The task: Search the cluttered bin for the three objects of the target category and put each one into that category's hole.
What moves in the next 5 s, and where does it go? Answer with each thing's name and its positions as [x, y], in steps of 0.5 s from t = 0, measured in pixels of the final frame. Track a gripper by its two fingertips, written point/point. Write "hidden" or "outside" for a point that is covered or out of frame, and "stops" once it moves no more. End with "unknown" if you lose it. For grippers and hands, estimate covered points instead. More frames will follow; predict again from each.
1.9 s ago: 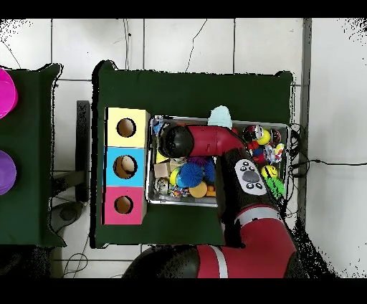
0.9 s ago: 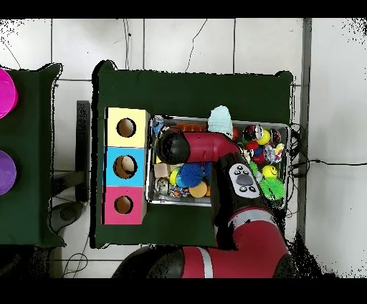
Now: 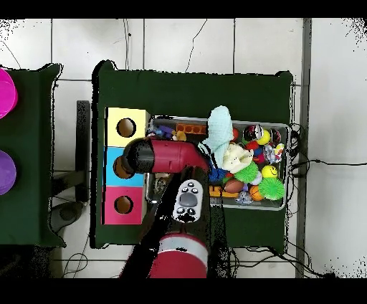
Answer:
brown animal figure: [180, 138] [180, 138] [180, 138] [180, 138] [181, 138] [182, 138] [188, 137] [193, 137] [193, 137] hidden hidden
gripper: [162, 138]/[170, 145] [160, 142]/[166, 151] [168, 141]/[173, 150] [168, 142]/[173, 151] [166, 141]/[171, 150] [168, 141]/[173, 150] [181, 137]/[186, 145] [189, 134]/[193, 141] [192, 136]/[193, 137] [192, 135]/[194, 138] [192, 133]/[197, 142]

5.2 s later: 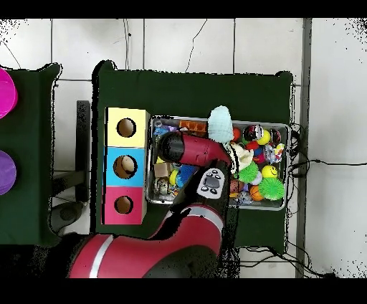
purple toy figure: [170, 132] [171, 132] [169, 134] [168, 134] [167, 134] [167, 134] [168, 135] [168, 137] [170, 139] [170, 141] [169, 142]
gripper: [191, 133]/[196, 142] [189, 134]/[193, 143] [179, 134]/[184, 143] [177, 133]/[182, 142] [176, 132]/[181, 141] [176, 131]/[181, 140] [177, 132]/[182, 141] [177, 134]/[183, 143] [176, 140]/[182, 148] [175, 143]/[179, 147] [173, 145]/[173, 145]

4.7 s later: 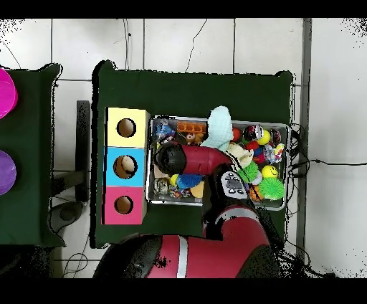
purple toy figure: [169, 142] [169, 143] [166, 143] [157, 143] [161, 142] [164, 141] [164, 141] [160, 139] [156, 138] [152, 137] [148, 137]
gripper: [175, 145]/[175, 145] [173, 145]/[173, 145] [169, 143]/[169, 143] [162, 142]/[162, 142] [165, 139]/[165, 139] [169, 137]/[169, 137] [167, 137]/[167, 137] [161, 133]/[161, 133] [151, 133]/[151, 133] [147, 132]/[147, 132] [145, 133]/[145, 133]

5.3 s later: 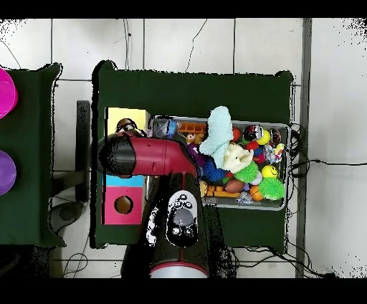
gripper: [139, 135]/[139, 135] [117, 133]/[117, 133] [111, 129]/[111, 129] [113, 126]/[113, 126] [114, 124]/[114, 124] [125, 120]/[125, 120] [133, 128]/[133, 128] [116, 129]/[116, 129] [123, 123]/[123, 123] [137, 123]/[137, 123] [144, 122]/[144, 122]

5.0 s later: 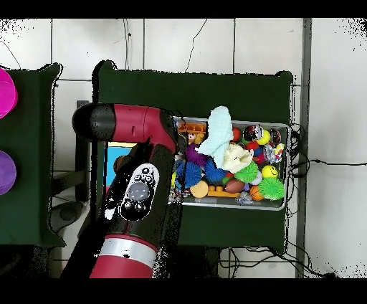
gripper: [144, 122]/[144, 122] [145, 121]/[145, 121] [143, 121]/[143, 121] [141, 118]/[141, 118] [140, 115]/[140, 115] [140, 115]/[140, 115] [140, 116]/[140, 116] [137, 118]/[137, 118] [133, 122]/[133, 122] [133, 124]/[133, 124] [136, 124]/[136, 124]

